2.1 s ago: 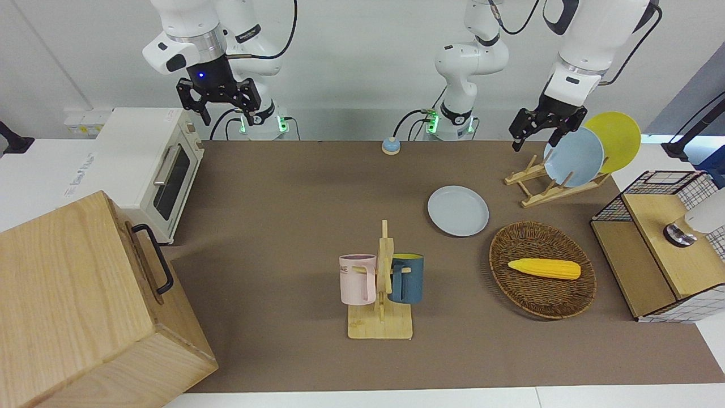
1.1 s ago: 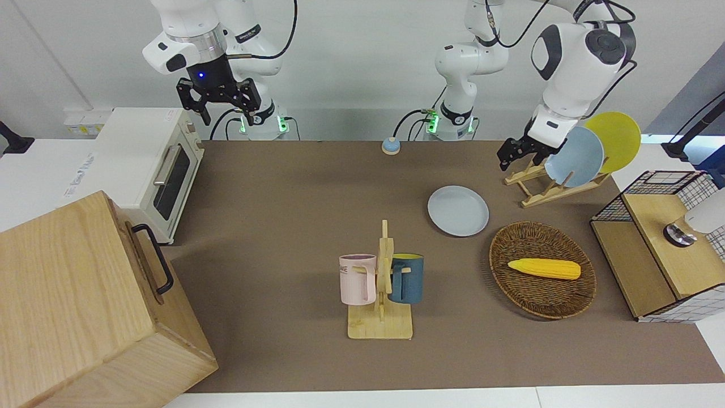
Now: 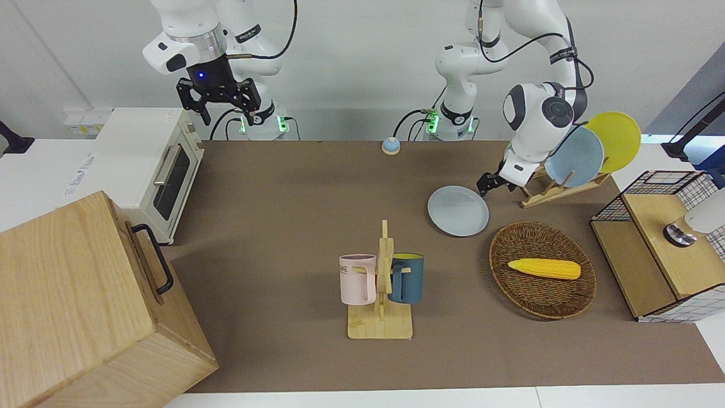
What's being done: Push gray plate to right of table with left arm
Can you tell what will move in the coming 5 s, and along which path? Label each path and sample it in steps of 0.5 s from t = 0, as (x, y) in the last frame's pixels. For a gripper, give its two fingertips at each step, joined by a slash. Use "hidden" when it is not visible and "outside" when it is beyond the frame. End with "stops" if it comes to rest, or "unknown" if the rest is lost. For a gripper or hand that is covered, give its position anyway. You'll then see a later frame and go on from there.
gray plate: (458, 211) (458, 211) (458, 211) (458, 210) (453, 209) (433, 208) (414, 206) (395, 204) (378, 203) (361, 202) (345, 202)
robot's left gripper: (482, 194)/(508, 189) (477, 198)/(501, 192) (473, 203)/(493, 198) (478, 203)/(484, 202) (478, 202)/(479, 202) (459, 202)/(460, 201) (437, 198)/(438, 198) (416, 194)/(417, 193) (397, 191)/(398, 191) (381, 191)/(382, 191) (364, 191)/(365, 191)

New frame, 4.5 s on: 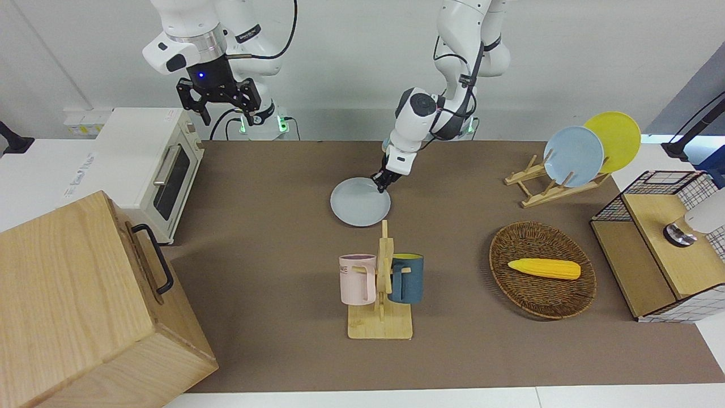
gray plate: (360, 202) (345, 202) (336, 202) (332, 203) stops
robot's left gripper: (381, 191)/(381, 191) (364, 191)/(364, 191) (356, 191)/(356, 191) (347, 194)/(356, 191) (340, 195)/(359, 187) (349, 192)/(369, 181) (401, 191)/(423, 180) (452, 192)/(478, 182) (486, 186)/(516, 178) (510, 175)/(544, 170) (516, 175)/(550, 170)

